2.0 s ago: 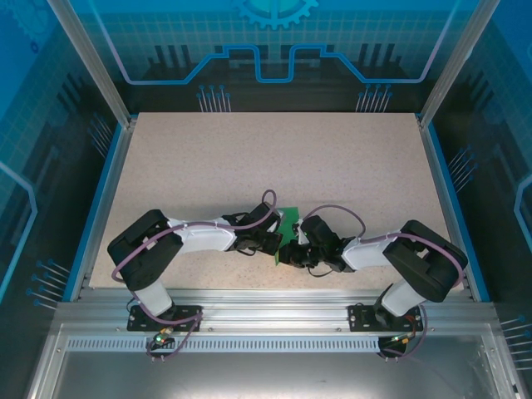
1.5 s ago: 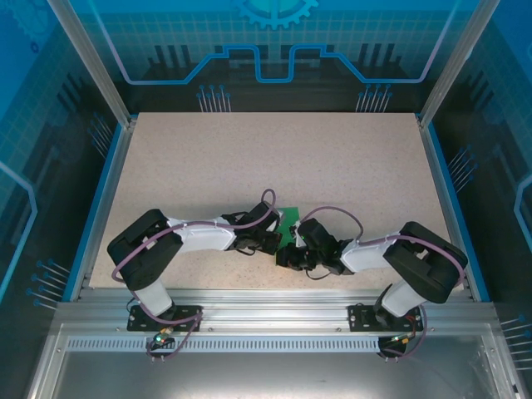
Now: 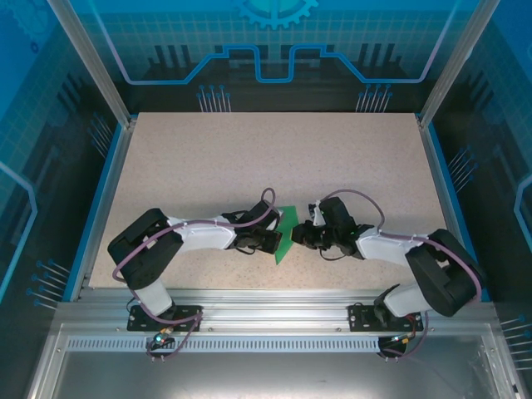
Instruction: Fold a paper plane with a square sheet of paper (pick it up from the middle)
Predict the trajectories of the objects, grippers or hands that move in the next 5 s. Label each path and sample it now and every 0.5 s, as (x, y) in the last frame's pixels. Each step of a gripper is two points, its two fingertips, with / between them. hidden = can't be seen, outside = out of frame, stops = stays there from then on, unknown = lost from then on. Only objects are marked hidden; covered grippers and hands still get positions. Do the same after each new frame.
robot's left gripper: (275, 243)/(275, 244) (273, 243)/(277, 244) (269, 226)/(276, 227) (281, 250)/(284, 250) (279, 257)/(281, 257) (279, 257)/(281, 257) (279, 257)/(280, 257) (279, 257)/(280, 257) (276, 258)/(277, 258) (277, 254)/(281, 254) (277, 261)/(280, 261)
robot's right gripper: (291, 237)/(293, 238) (286, 239)/(288, 240) (285, 239)/(287, 240) (284, 239)/(287, 239) (283, 235)/(286, 236) (281, 243)/(283, 244) (297, 227)/(299, 228) (290, 220)/(293, 221) (283, 240)/(285, 240) stops

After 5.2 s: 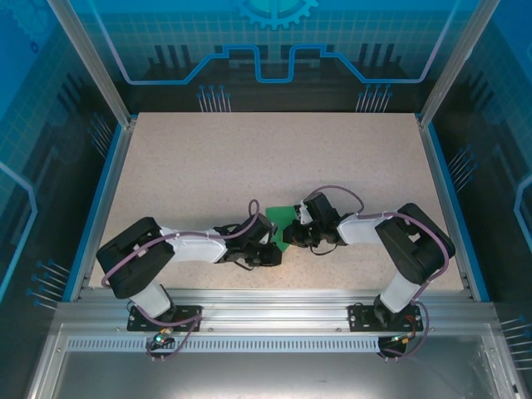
robot's left gripper: (276, 262)/(279, 262) (257, 270)/(262, 270) (266, 241)/(271, 241) (278, 238)/(281, 238) (273, 239)/(276, 239) (270, 241)/(273, 241) (269, 242)/(273, 242) (265, 245)/(276, 245) (267, 252)/(280, 255) stops
robot's right gripper: (282, 240)/(285, 240) (281, 239)/(284, 239) (293, 219)/(300, 221) (302, 231)/(310, 234) (292, 238)/(301, 241) (286, 235)/(295, 238) (285, 234)/(290, 235) (283, 235)/(285, 235) (284, 229)/(286, 230) (285, 233)/(287, 234) (284, 233)/(287, 235)

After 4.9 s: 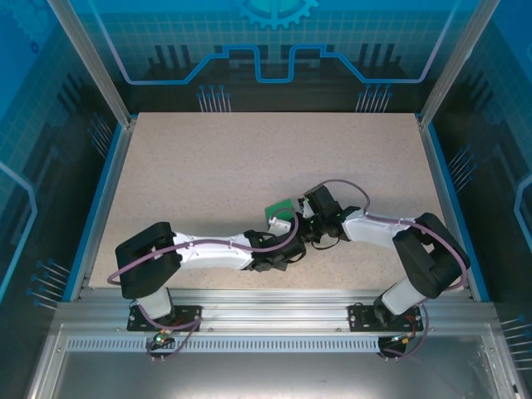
robot's left gripper: (269, 250)/(281, 254) (269, 251)/(278, 253) (267, 251)/(276, 254) (262, 246)/(276, 250) (267, 248)/(280, 251) (267, 250)/(276, 252) (268, 250)/(273, 251) (269, 250)/(271, 251) (267, 252)/(267, 252) (268, 251)/(270, 251) (265, 249)/(275, 251)
robot's right gripper: (284, 234)/(287, 235) (283, 234)/(286, 235) (283, 229)/(285, 229) (280, 227)/(281, 228) (280, 228)/(281, 229) (279, 227)/(281, 228) (279, 228)/(282, 229) (279, 228)/(282, 230) (277, 227)/(285, 230) (271, 224)/(278, 226) (276, 226)/(277, 227)

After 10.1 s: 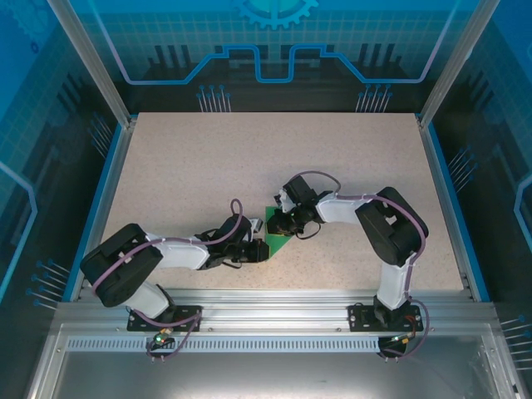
robot's left gripper: (266, 253)/(269, 253) (266, 253)/(268, 253) (250, 248)/(256, 247) (258, 246)/(261, 246) (272, 246)/(275, 246) (273, 250)/(276, 249) (272, 252)/(274, 251) (269, 257)/(271, 256) (264, 264)/(266, 263) (265, 248)/(269, 247) (270, 249)/(273, 248)

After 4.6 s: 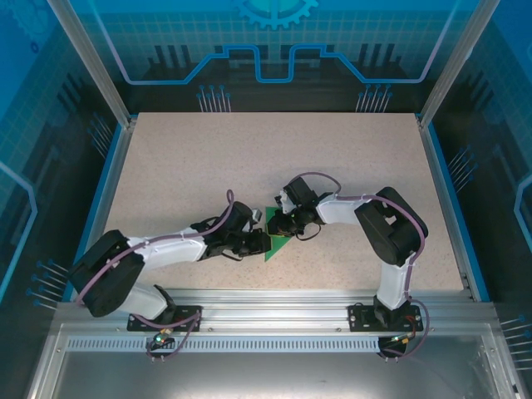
robot's left gripper: (268, 247)/(271, 246) (270, 249)/(273, 249) (272, 249)/(273, 249) (273, 249)/(274, 248) (274, 247)/(275, 247) (274, 247)/(275, 247) (274, 248)/(275, 247) (274, 246)/(275, 246) (273, 247)/(274, 247) (269, 238)/(273, 237) (276, 240)/(280, 239)
robot's right gripper: (269, 233)/(272, 234) (269, 233)/(272, 234) (279, 216)/(282, 217) (269, 233)/(272, 234) (273, 225)/(276, 226) (280, 206)/(282, 208) (288, 191)/(291, 192) (282, 195)/(285, 196) (276, 222)/(278, 223) stops

